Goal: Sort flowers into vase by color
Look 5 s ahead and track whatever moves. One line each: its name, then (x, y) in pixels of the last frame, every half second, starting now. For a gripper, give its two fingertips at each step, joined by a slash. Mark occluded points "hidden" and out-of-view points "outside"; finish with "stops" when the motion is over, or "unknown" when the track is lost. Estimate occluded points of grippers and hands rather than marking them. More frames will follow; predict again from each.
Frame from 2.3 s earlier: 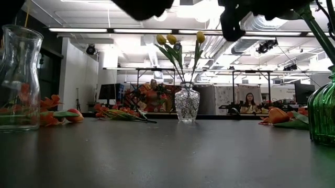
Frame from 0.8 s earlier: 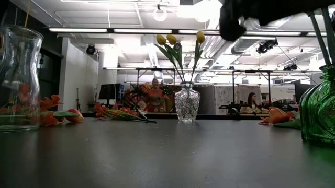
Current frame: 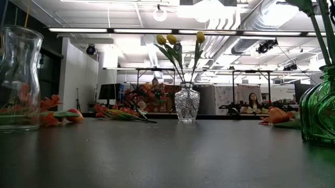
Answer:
leafy green flower stems: (320, 29) (320, 29) (320, 29) (320, 29) (320, 29) (321, 29) (320, 29) (319, 29) (316, 28) (313, 28) (312, 28)

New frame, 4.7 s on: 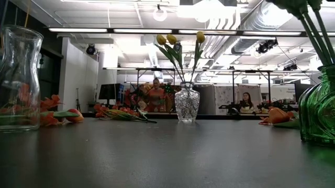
orange tulip: (52, 115) (52, 115) (52, 115) (52, 115) (52, 115) (52, 115) (52, 115) (52, 115) (52, 115) (52, 115) (51, 104)
left gripper: outside outside outside outside outside outside outside (55, 108)/(75, 106) (57, 116)/(75, 114) (65, 120)/(69, 119) (68, 102)/(72, 101)

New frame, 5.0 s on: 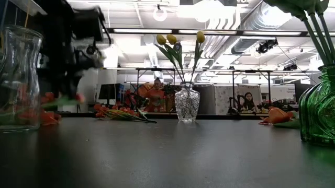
orange tulip: (51, 104) (85, 69) (119, 34) (139, 13) hidden hidden hidden hidden hidden hidden hidden

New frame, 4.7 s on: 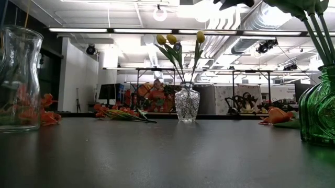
orange tulip: hidden hidden hidden (43, 27) (32, 38) (27, 44) (27, 44) (18, 49) (18, 51) (31, 50) (31, 50)
right gripper: (214, 3)/(219, 10) (211, 8)/(217, 16) (212, 10)/(217, 18) (214, 11)/(219, 18) (211, 9)/(216, 16) (210, 8)/(215, 15) stops

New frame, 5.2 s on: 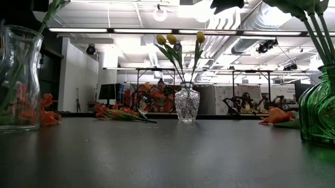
orange tulip: (132, 115) (132, 115) (132, 115) (132, 115) (132, 115) (132, 115) (132, 115) (132, 115) (131, 115) (128, 106) (119, 66)
left gripper: outside outside outside outside (47, 34)/(58, 26) (75, 58)/(83, 49) (113, 74)/(121, 65) (131, 91)/(139, 85) (136, 108)/(141, 105) (131, 111)/(134, 110) (119, 70)/(122, 69)
right gripper: (210, 8)/(214, 15) (210, 8)/(214, 15) (210, 8)/(215, 15) (213, 11)/(217, 18) (221, 18)/(226, 23) (234, 24)/(237, 28) (252, 41)/(254, 47) (256, 48)/(260, 54) (252, 46)/(256, 53) (249, 45)/(253, 52) (249, 45)/(253, 52)

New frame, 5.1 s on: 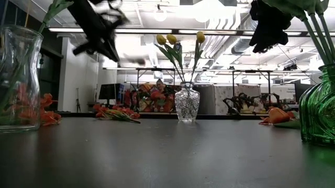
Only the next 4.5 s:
orange tulip: (32, 50) (32, 50) (31, 50) (32, 50) (32, 50) (32, 50) (32, 50) (33, 50) (36, 52) (40, 54)
orange tulip: (118, 57) hidden hidden hidden hidden hidden (14, 14) (17, 20) (22, 24) (26, 25)
smooth clear glass vase: (20, 79) (20, 79) (20, 79) (20, 79) (20, 79) (20, 79) (20, 79) (21, 79) (24, 80) (28, 81)
right gripper: (249, 45)/(253, 52) (248, 44)/(252, 51) (244, 42)/(249, 50) (244, 41)/(249, 49) (242, 40)/(248, 49) stops

